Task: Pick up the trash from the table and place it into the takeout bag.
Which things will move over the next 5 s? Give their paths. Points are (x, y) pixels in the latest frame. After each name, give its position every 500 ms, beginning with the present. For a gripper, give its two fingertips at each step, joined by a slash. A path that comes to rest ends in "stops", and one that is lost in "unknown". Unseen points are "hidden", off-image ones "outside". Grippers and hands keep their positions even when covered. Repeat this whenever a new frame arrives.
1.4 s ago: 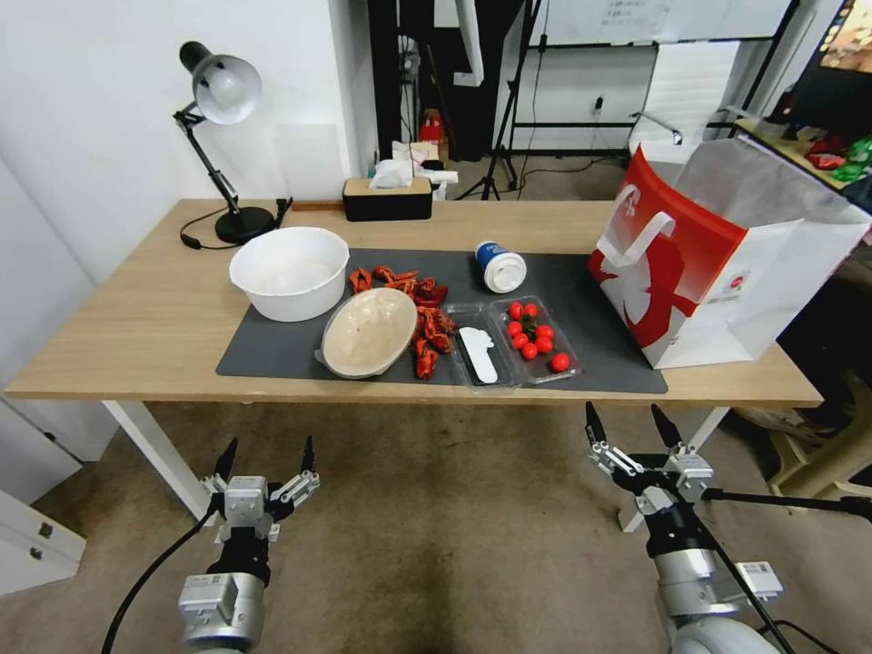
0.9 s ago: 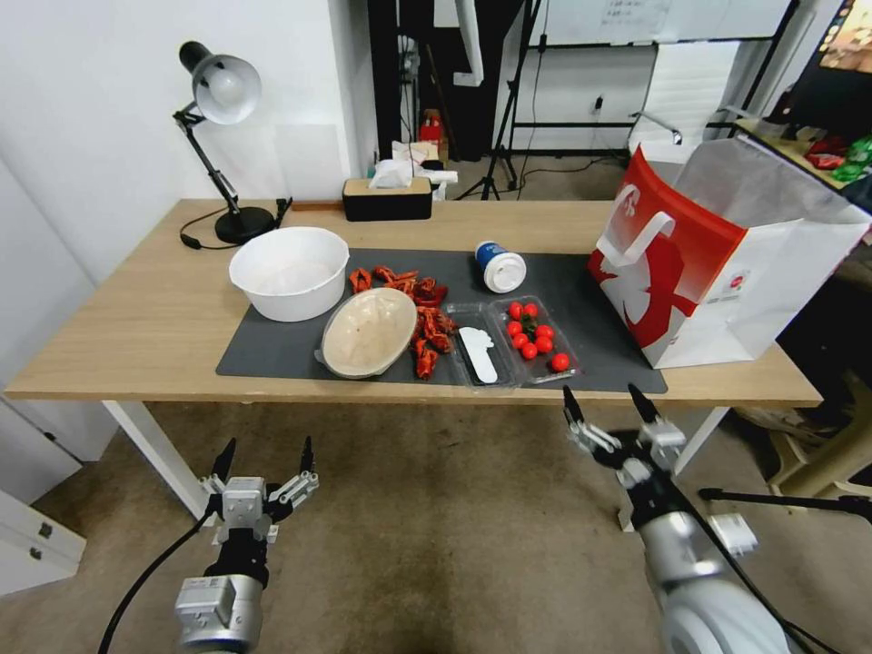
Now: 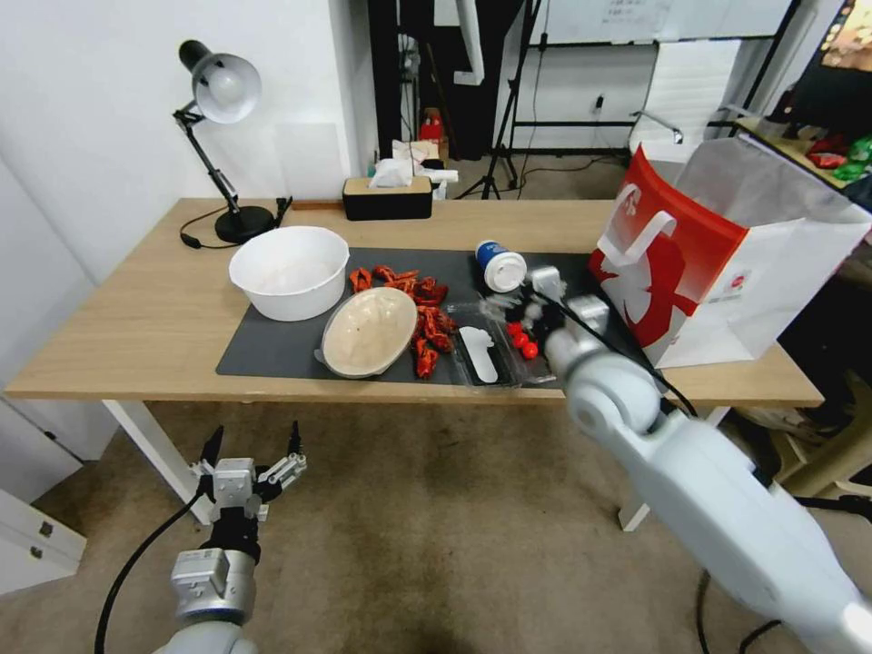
blue and white paper cup: (500, 266) (500, 266) (500, 266) (500, 263) (501, 256) (502, 249) (547, 220) (657, 156) (741, 119) hidden hidden
robot's right gripper: (540, 275)/(485, 286) (508, 223)/(455, 232) (521, 232)/(471, 236) (530, 255)/(481, 257) (529, 268)/(481, 269) (523, 269)/(488, 269) (534, 225)/(494, 226) (672, 143)/(621, 144) (779, 138)/(721, 133) (784, 167)/(706, 159) (770, 166)/(691, 159)

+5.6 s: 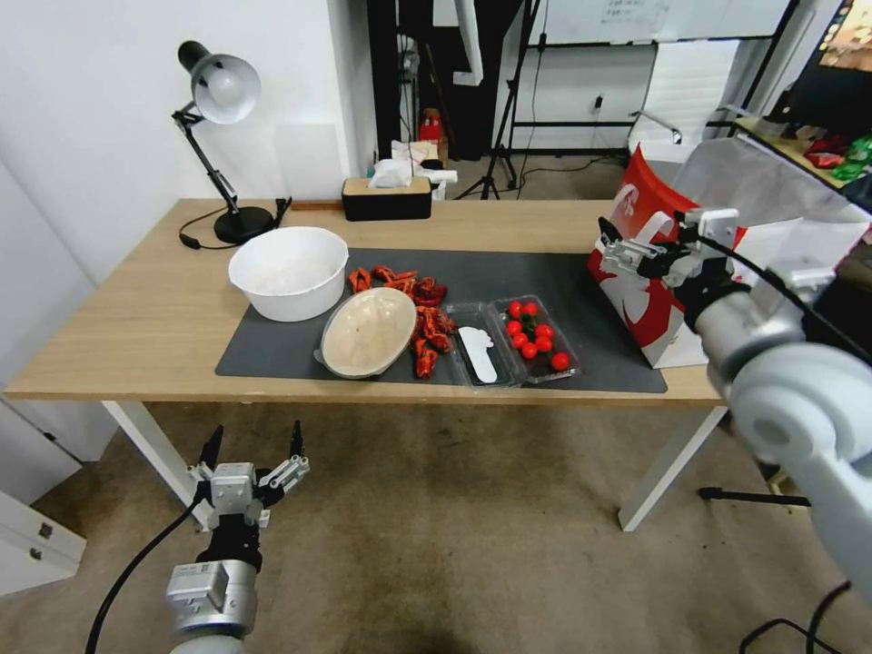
robot's left gripper: (225, 426)/(297, 422) (225, 428)/(298, 424) (228, 428)/(301, 424) (233, 428)/(305, 425) (233, 426)/(305, 423) (230, 424)/(302, 421) (233, 413)/(304, 408) (278, 401)/(332, 380) (310, 384)/(353, 357) (303, 384)/(342, 352) (309, 378)/(346, 346)
robot's right gripper: (681, 203)/(609, 209) (665, 248)/(592, 249) (664, 327)/(588, 324) (668, 385)/(591, 375) (668, 410)/(592, 398) (649, 406)/(576, 400) (632, 406)/(562, 405) (633, 405)/(563, 405) (638, 406)/(567, 405) (635, 396)/(563, 397) (631, 394)/(561, 396)

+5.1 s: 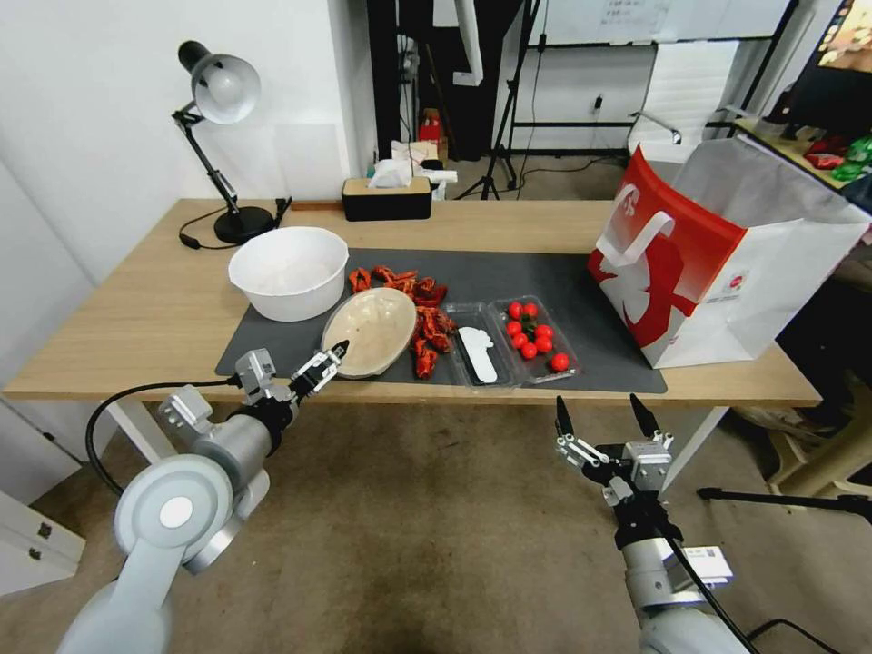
beige oval takeout container: (368, 332) (368, 332) (375, 334) (390, 297) (447, 211) (536, 127) (630, 111) (690, 114) (698, 162) (705, 210) hidden
robot's left gripper: (311, 375)/(347, 343) (334, 374)/(361, 349) (346, 366)/(355, 358) (346, 330)/(346, 330) (389, 218)/(389, 218) (483, 146)/(483, 146) (579, 117)/(580, 117) (643, 108)/(644, 108) (661, 130)/(662, 131) (638, 116)/(665, 141) (492, 156)/(548, 187)
robot's right gripper: (631, 394)/(561, 396) (634, 392)/(564, 394) (636, 394)/(566, 394) (638, 393)/(567, 393) (645, 396)/(572, 394) (653, 395)/(580, 391) (662, 395)/(589, 389) (666, 396)/(592, 390) (667, 396)/(594, 390) (665, 397)/(592, 390) (658, 392)/(588, 386)

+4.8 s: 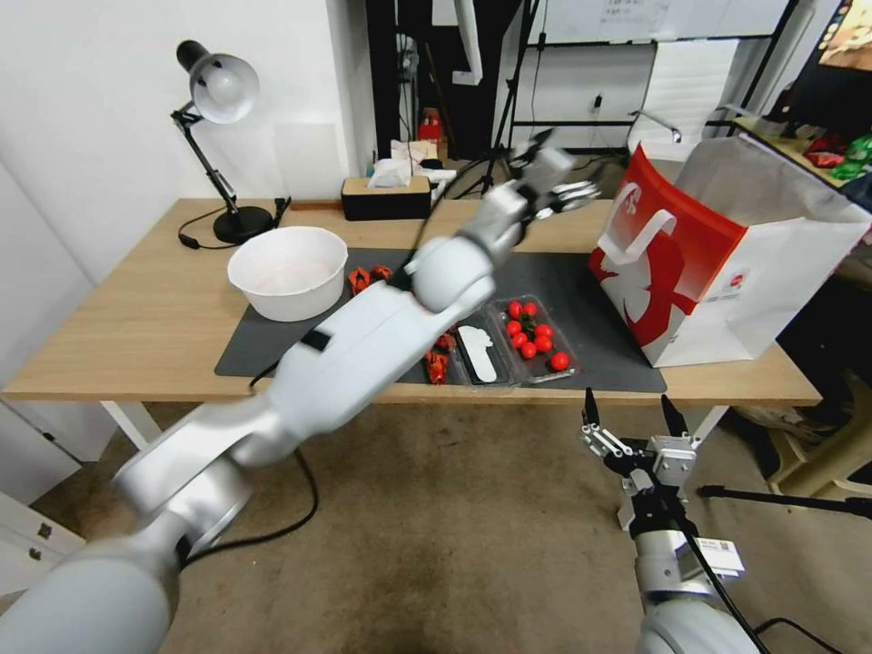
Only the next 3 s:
robot's left gripper: (554, 130)/(602, 163) (412, 198)/(470, 223) (332, 271)/(397, 292) (271, 334)/(344, 345) (288, 385)/(356, 392) (287, 398)/(354, 402) (282, 396)/(350, 399)
robot's right gripper: (662, 394)/(590, 388) (657, 391)/(586, 384) (656, 398)/(582, 393) (649, 400)/(573, 397) (634, 394)/(565, 392) (613, 397)/(551, 396) (606, 407)/(545, 406)

